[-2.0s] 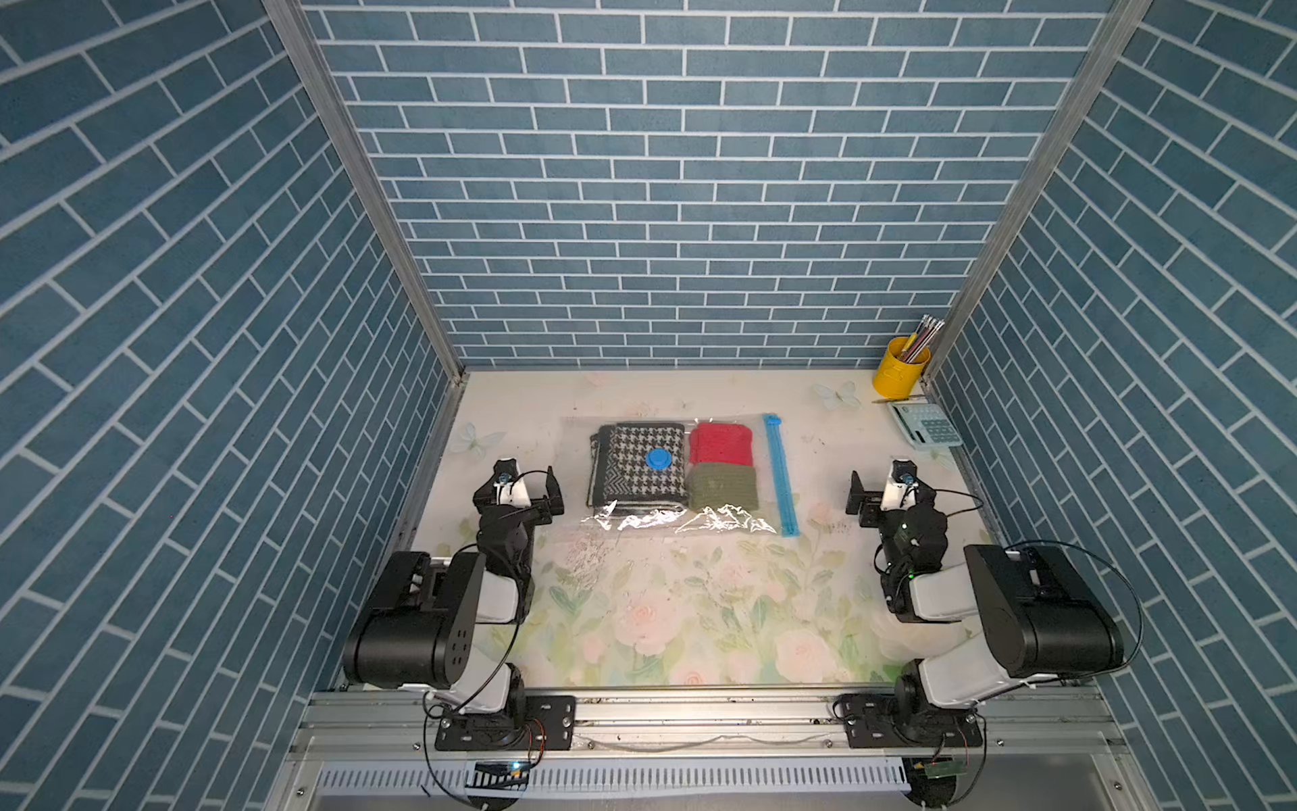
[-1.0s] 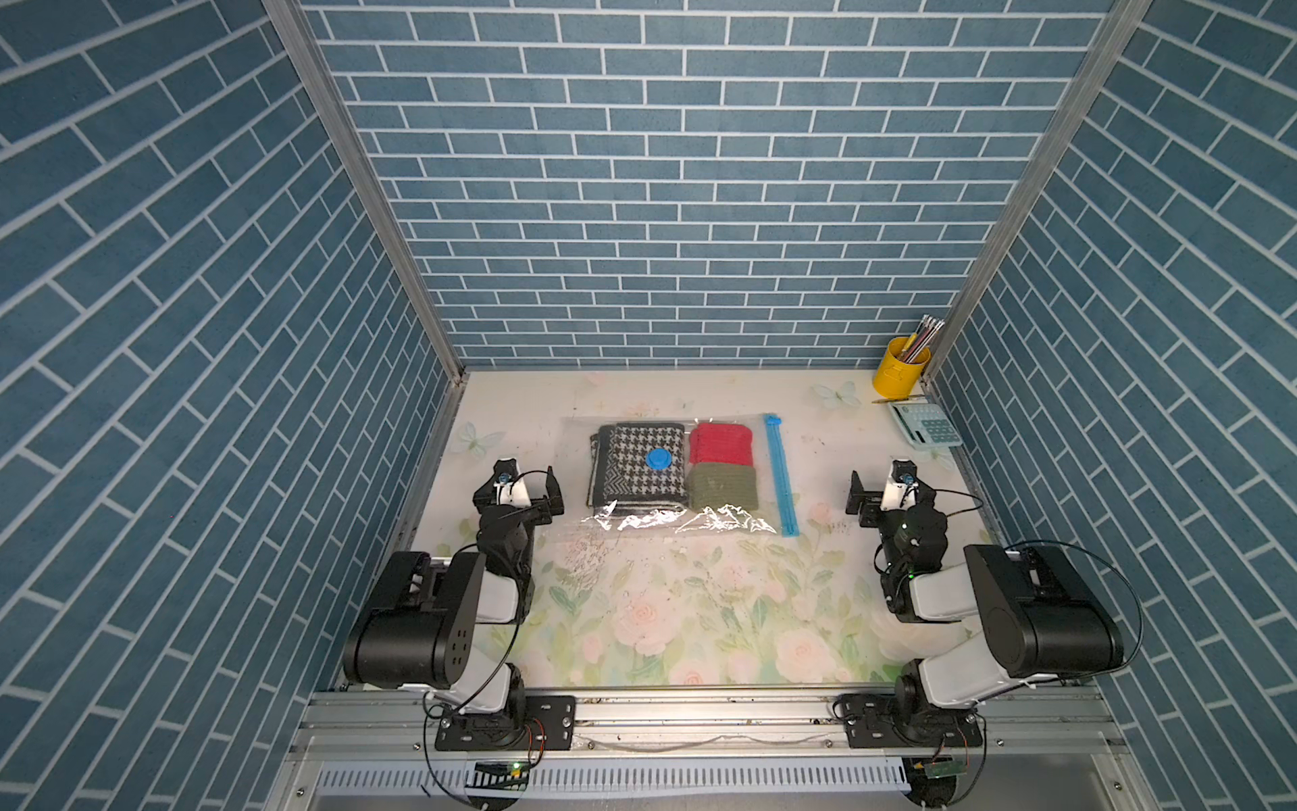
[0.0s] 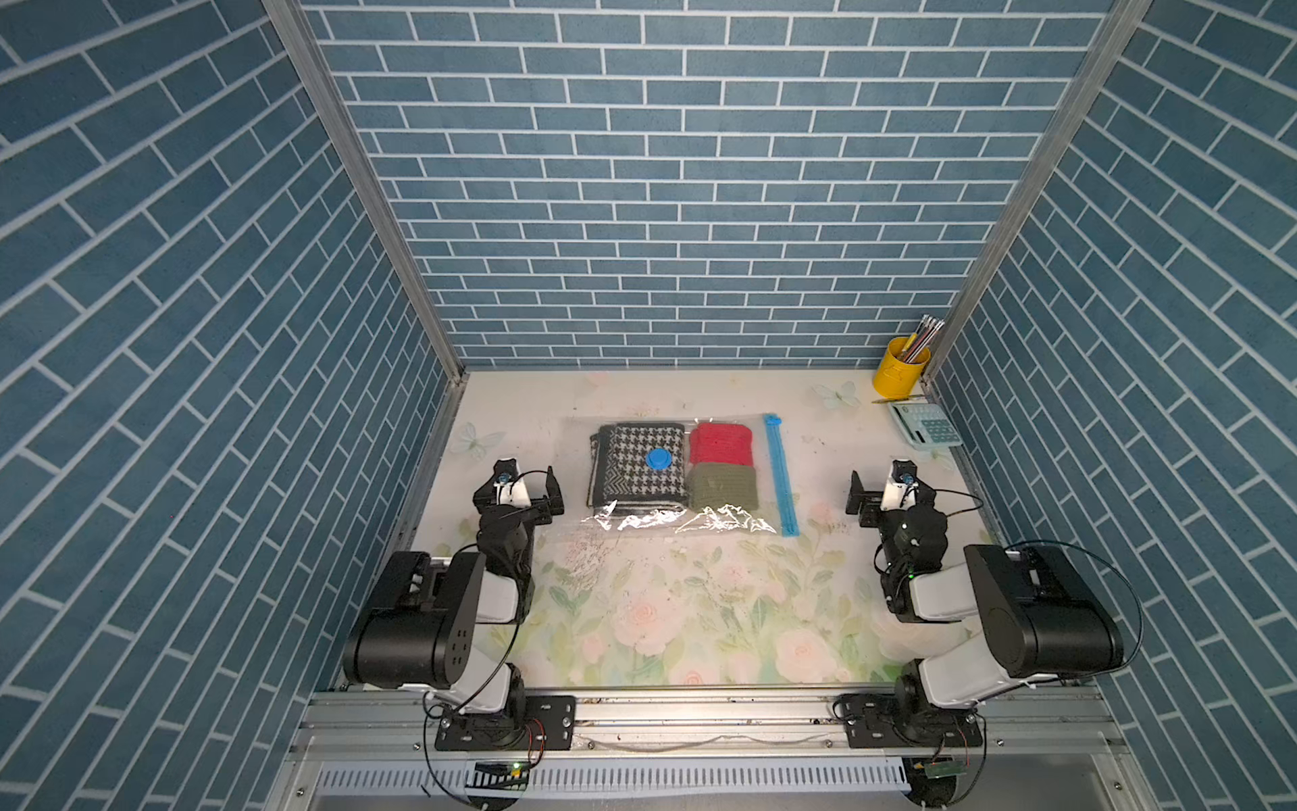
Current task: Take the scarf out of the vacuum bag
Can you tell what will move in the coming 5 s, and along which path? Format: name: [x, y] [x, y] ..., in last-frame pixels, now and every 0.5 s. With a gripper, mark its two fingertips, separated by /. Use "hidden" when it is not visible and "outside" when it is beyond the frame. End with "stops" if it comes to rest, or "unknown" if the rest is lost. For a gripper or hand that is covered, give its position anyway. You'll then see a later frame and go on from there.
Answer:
robot's left gripper: [501, 474]/[551, 470] [501, 474]/[551, 470] [501, 474]/[551, 470] [494, 475]/[544, 468] [486, 402]/[537, 376] [507, 442]/[554, 411] [579, 422]/[632, 410] [610, 411]/[656, 406] [606, 428]/[651, 419] stops
robot's right gripper: [855, 474]/[906, 475] [855, 474]/[906, 475] [854, 474]/[906, 475] [860, 469]/[913, 471] [824, 376]/[880, 380] [832, 412]/[884, 423] [837, 388]/[890, 403] [806, 406]/[850, 412] [793, 422]/[839, 428] stops

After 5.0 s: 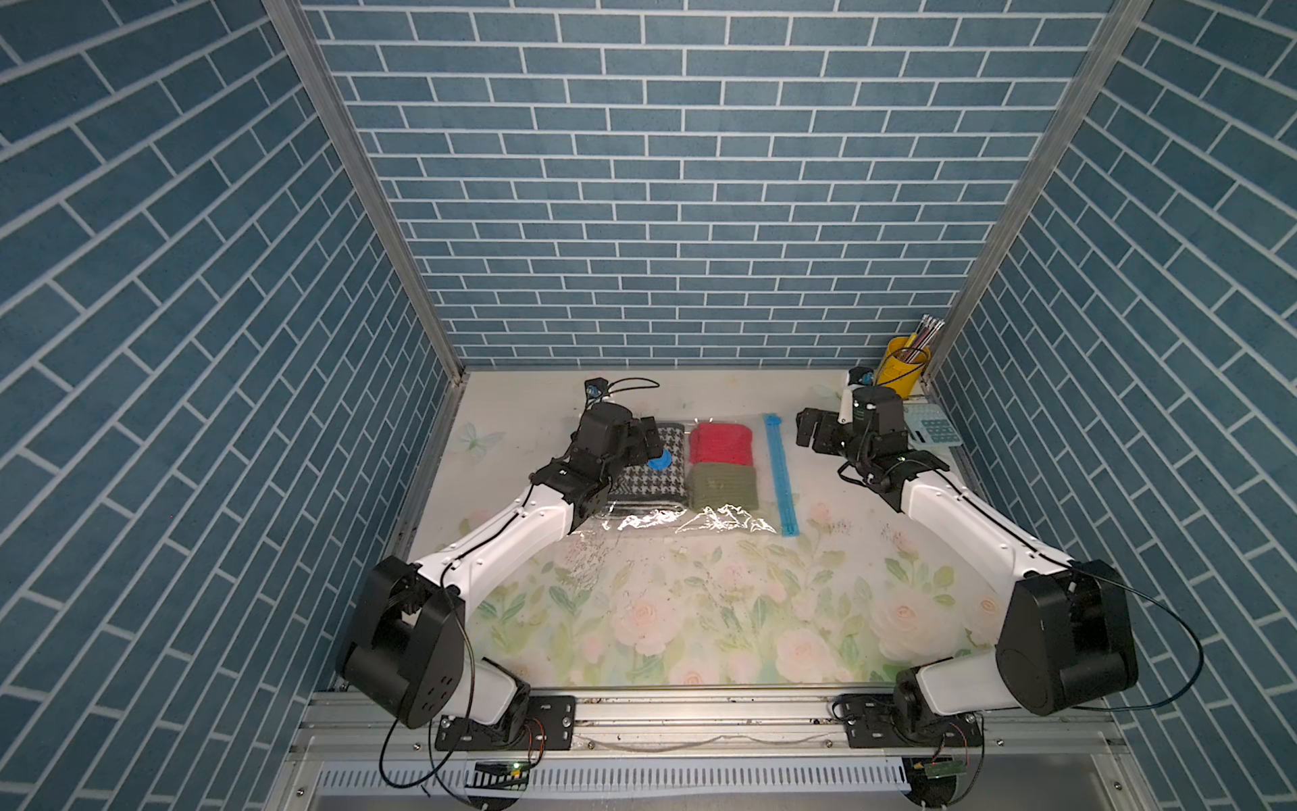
robot's right gripper: [799, 416]/[846, 423] [802, 418]/[849, 423] [808, 418]/[856, 425] [824, 422]/[872, 431] [822, 430]/[865, 440] [797, 434]/[838, 440] [805, 421]/[850, 425] stops

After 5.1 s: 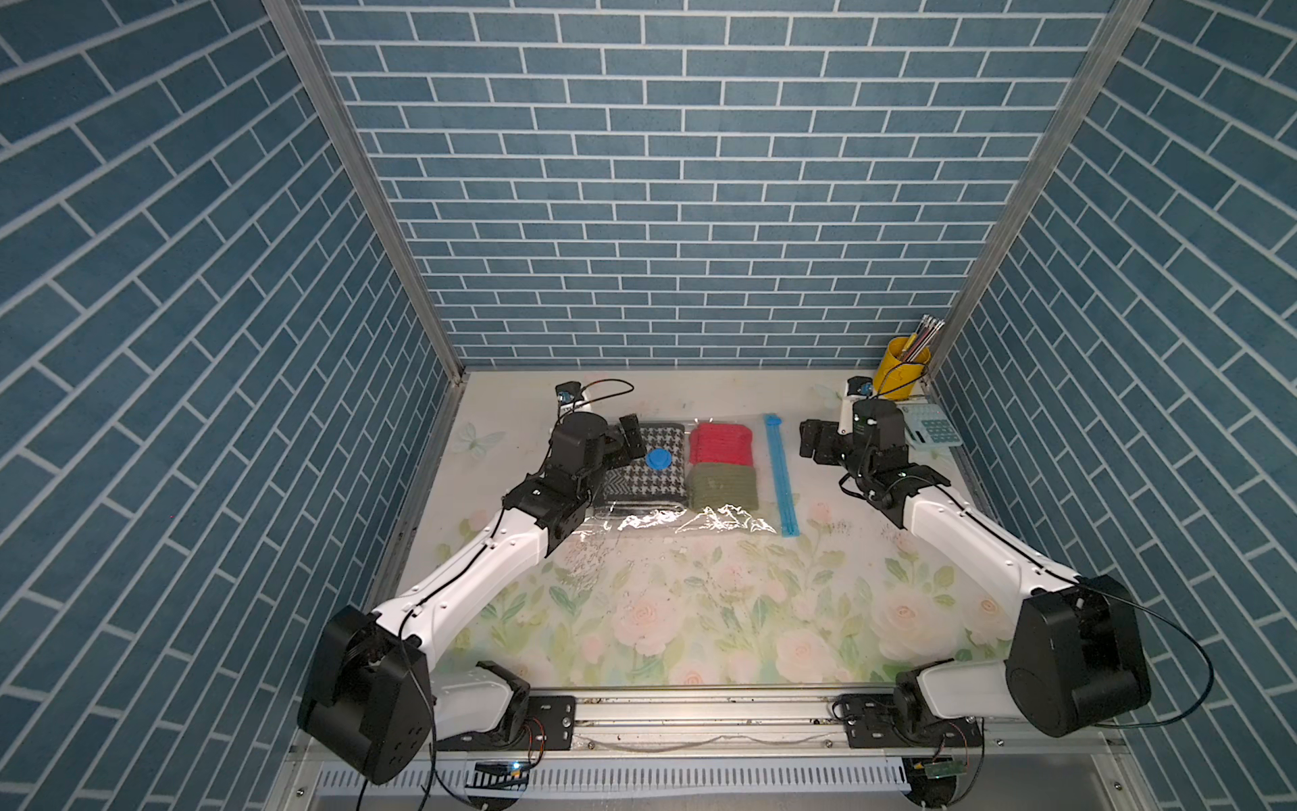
robot's left gripper: [587, 430]/[635, 418] [587, 430]/[635, 417] [618, 427]/[665, 417] [641, 439]/[686, 432] [641, 445]/[686, 438] [639, 440]/[685, 432] [645, 428]/[692, 421] [648, 426]/[692, 419] [648, 428]/[689, 422] [657, 446]/[694, 440] [660, 446]/[697, 441]
robot's right gripper: [802, 425]/[847, 429] [802, 425]/[847, 429] [788, 416]/[829, 420] [772, 451]/[810, 455] [775, 454]/[809, 461] [763, 461]/[792, 467] [760, 471]/[789, 477] [756, 470]/[782, 475] [756, 470]/[779, 475] [765, 474]/[766, 474] [769, 488]/[769, 488]

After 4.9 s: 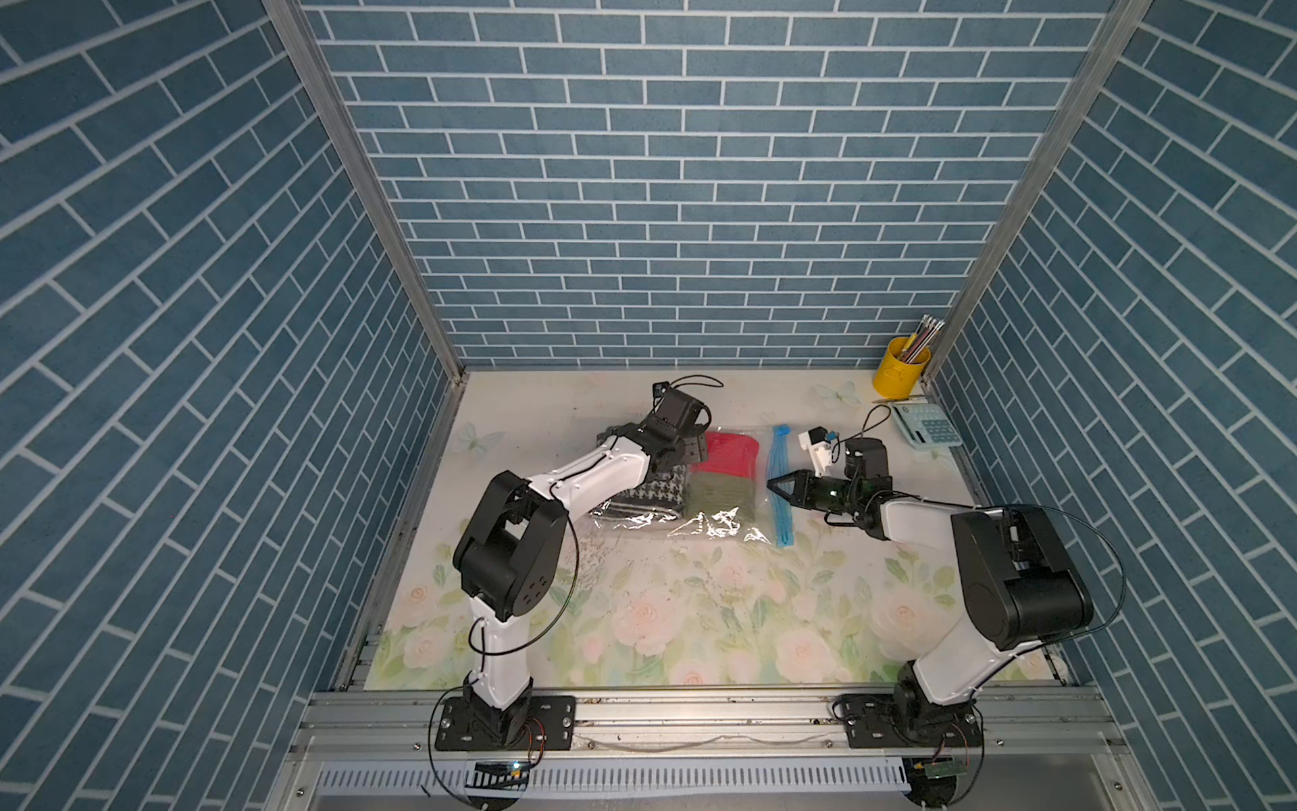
robot's left gripper: [662, 446]/[698, 441] [661, 462]/[695, 457] [657, 461]/[692, 456] [657, 436]/[695, 431] [642, 446]/[681, 445] [634, 452]/[673, 448] [644, 459]/[678, 456] [654, 464]/[665, 463] stops
robot's right gripper: [769, 483]/[769, 483] [765, 483]/[765, 484] [761, 485]/[762, 486] [785, 478]/[798, 483] [799, 490]/[804, 492] [786, 494]/[793, 496] [781, 490]/[787, 493] [768, 479]/[774, 482] [748, 475]/[760, 482] [741, 473]/[756, 482] [728, 463]/[741, 474]

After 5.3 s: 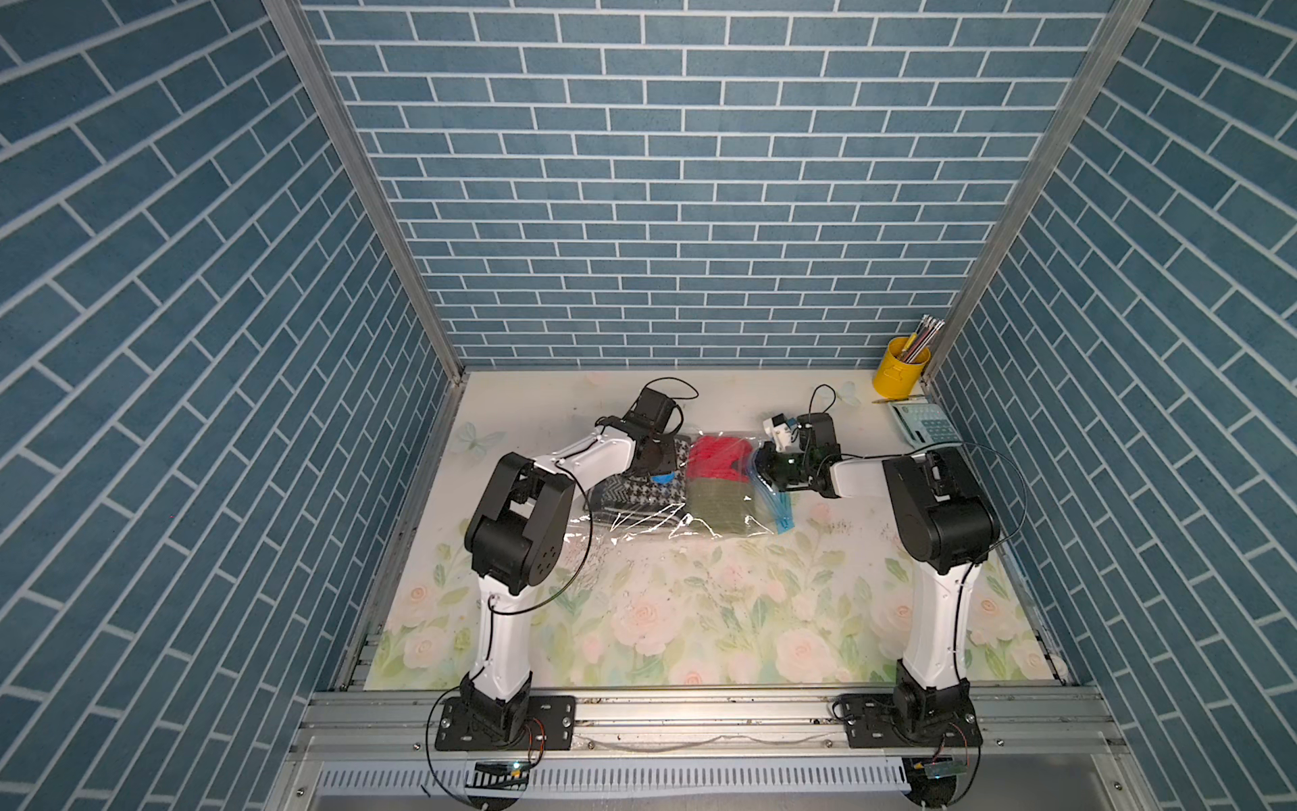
red folded scarf: [719, 458] [734, 465] [752, 473] [784, 476] [803, 456] [823, 436] [803, 404] [765, 405] [760, 409] [765, 416] [766, 418]
olive green folded scarf: [719, 505] [725, 509] [732, 514] [738, 515] stops
robot's right gripper: [732, 466]/[732, 466] [742, 470]/[743, 471] [765, 481]/[766, 481] [805, 487]/[806, 487] [855, 492]/[856, 493] [840, 442]/[841, 442] [813, 401]/[814, 402] [775, 402]/[776, 402] [763, 410]/[784, 417] [824, 446]/[826, 447] [807, 514]/[808, 514]

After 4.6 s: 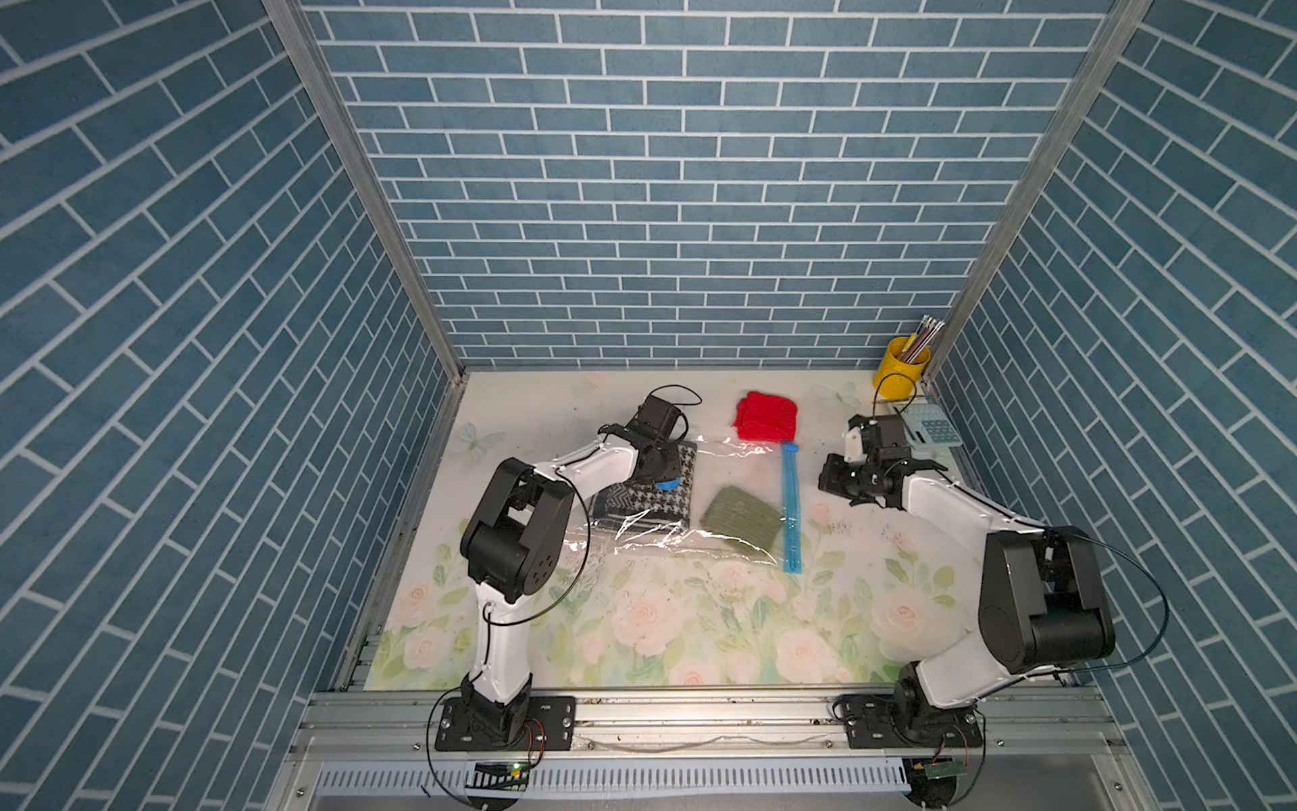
robot's right gripper: [821, 477]/[821, 477] [804, 510]/[805, 510] [784, 512]/[785, 512] [774, 516]/[789, 525] [763, 520]/[780, 530] [752, 525]/[767, 534] [752, 529]/[752, 529] [756, 521]/[757, 522] [775, 508]/[775, 508] [756, 499]/[759, 502] [756, 499]/[775, 511]

